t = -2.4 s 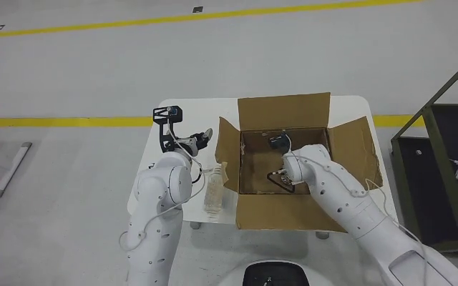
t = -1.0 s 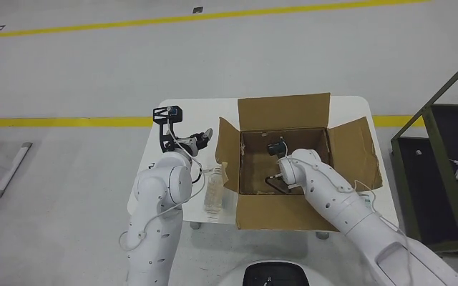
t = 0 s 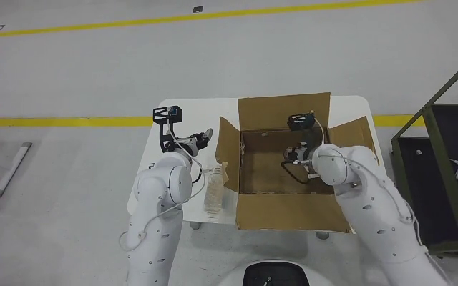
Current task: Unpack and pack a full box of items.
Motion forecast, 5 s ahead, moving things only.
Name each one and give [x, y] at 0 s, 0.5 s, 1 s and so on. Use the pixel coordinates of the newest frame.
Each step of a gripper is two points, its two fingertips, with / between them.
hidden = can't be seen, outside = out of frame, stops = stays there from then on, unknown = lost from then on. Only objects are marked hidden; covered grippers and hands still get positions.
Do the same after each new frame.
round metal flange: [291, 154] [357, 139] [401, 168] [382, 193] [377, 199] [376, 203] [376, 204] hidden hidden hidden hidden
robot's right gripper: [289, 152]/[293, 151] [357, 134]/[363, 135] [399, 161]/[405, 164] [383, 189]/[388, 191] [375, 197]/[380, 199] [368, 197]/[387, 203] [391, 166]/[407, 174] [359, 136]/[360, 137] [295, 146]/[295, 146] [292, 147]/[292, 147] [290, 148]/[290, 148]

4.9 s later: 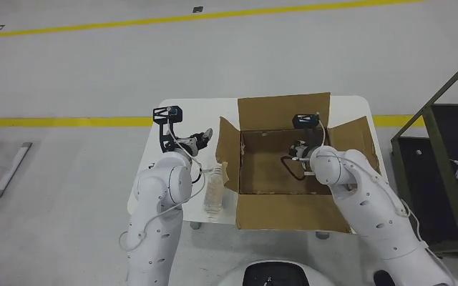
robot's left gripper: [171, 136]/[214, 132] [171, 136]/[214, 132] [171, 136]/[214, 132] [171, 136]/[214, 132] [171, 136]/[214, 132] [171, 136]/[214, 132] [171, 136]/[214, 132] [173, 137]/[216, 134] [157, 160]/[198, 162] [173, 181]/[209, 198] [178, 180]/[213, 197]
robot's right gripper: [291, 148]/[292, 148] [284, 145]/[284, 145] [303, 130]/[303, 130] [345, 99]/[346, 99] [413, 107]/[413, 107] [412, 115]/[413, 115] [396, 127]/[396, 127] [395, 132]/[395, 132] stops

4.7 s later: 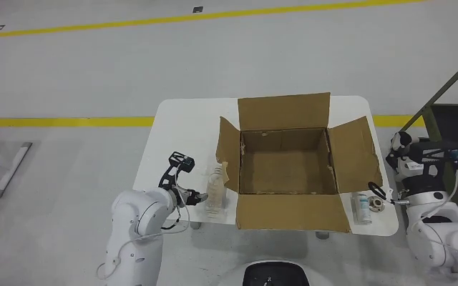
clear plastic water bottle: [215, 190] [215, 190] [215, 190] [214, 188] [204, 183] [194, 177] [185, 172] [171, 122] [228, 96] [252, 107] [265, 124]
robot's left gripper: [173, 181]/[209, 198] [183, 183]/[217, 200] [191, 185]/[223, 204] [193, 188]/[225, 201] [195, 192]/[226, 204] [200, 194]/[216, 199] [177, 181]/[194, 182] [166, 134]/[186, 136] [222, 110]/[243, 115] [243, 119]/[264, 127] [257, 132]/[278, 141]
robot's right gripper: [395, 132]/[395, 132] [395, 132]/[395, 132] [395, 132]/[395, 132] [395, 132]/[395, 132] [395, 132]/[395, 132] [395, 132]/[395, 132] [395, 132]/[395, 132] [395, 132]/[395, 132] [394, 132]/[396, 132] [395, 132]/[395, 132] [416, 127]/[417, 127]

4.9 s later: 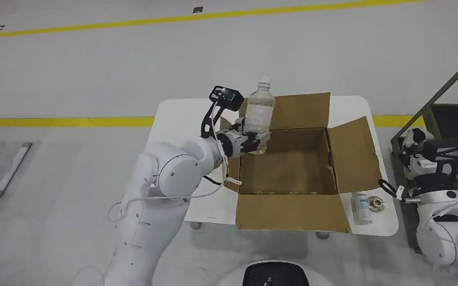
clear plastic water bottle: [259, 117] [290, 154] [286, 158] [281, 163] [275, 165] [270, 164] [268, 168] [264, 177] stops
robot's left gripper: [249, 127]/[270, 136] [278, 163]/[298, 170] [277, 163]/[298, 170] [267, 179]/[287, 179] [266, 170]/[286, 170] [260, 174]/[280, 171] [259, 180]/[280, 176] [251, 176]/[292, 173] [265, 149]/[308, 165] [233, 131]/[279, 147] [208, 132]/[256, 145]
robot's right gripper: [408, 129]/[409, 129] [424, 130]/[424, 130] [419, 131]/[419, 131] [409, 134]/[409, 134] [404, 134]/[405, 133] [402, 133]/[403, 133] [406, 132]/[406, 132] [410, 130]/[410, 130] [427, 123]/[428, 123] [428, 120]/[429, 120] outside

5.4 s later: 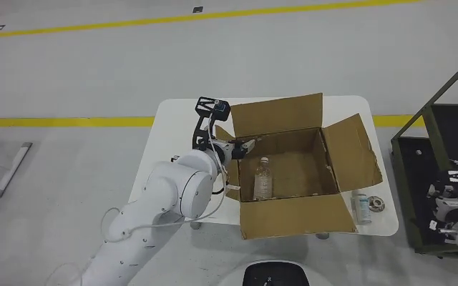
open cardboard box: [286, 164] [286, 164] [286, 164] [286, 164] [284, 166] [277, 170] stops
clear plastic water bottle: [263, 180] [263, 180] [263, 180] [263, 180] [261, 180] [253, 181] stops
robot's left gripper: [208, 132]/[256, 145] [201, 132]/[248, 143] [189, 159]/[231, 174] [210, 172]/[243, 179] [221, 174]/[222, 174] [214, 169]/[222, 169] [193, 166]/[231, 166] [191, 163]/[229, 163] [188, 162]/[226, 161] stops
robot's right gripper: [430, 185]/[431, 185] [427, 186]/[428, 186] [409, 185]/[409, 185] [406, 184]/[406, 184] [407, 185]/[408, 185] [398, 189]/[398, 189] [364, 205]/[406, 198] [358, 205]/[405, 200] [342, 201]/[380, 194] [338, 204]/[378, 197] [338, 205]/[375, 200]

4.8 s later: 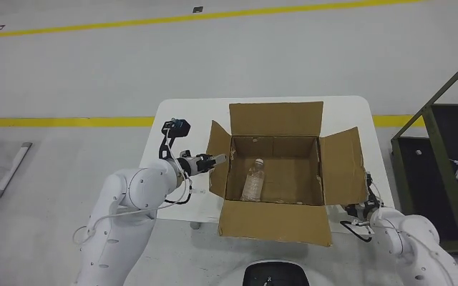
white spray bottle: [361, 206] [361, 206] [361, 206] [361, 204] [394, 172] [362, 172] [333, 171] [316, 167] [288, 168] [278, 174] [272, 178]
robot's right gripper: [338, 205]/[372, 199] [341, 203]/[368, 201] [340, 204]/[364, 202] [348, 199]/[358, 199] [387, 163]/[390, 169] [361, 159]/[360, 164] [327, 166]/[330, 170] [314, 163]/[318, 167] [279, 165]/[287, 168] [270, 171]/[281, 174] [255, 167]/[280, 176]

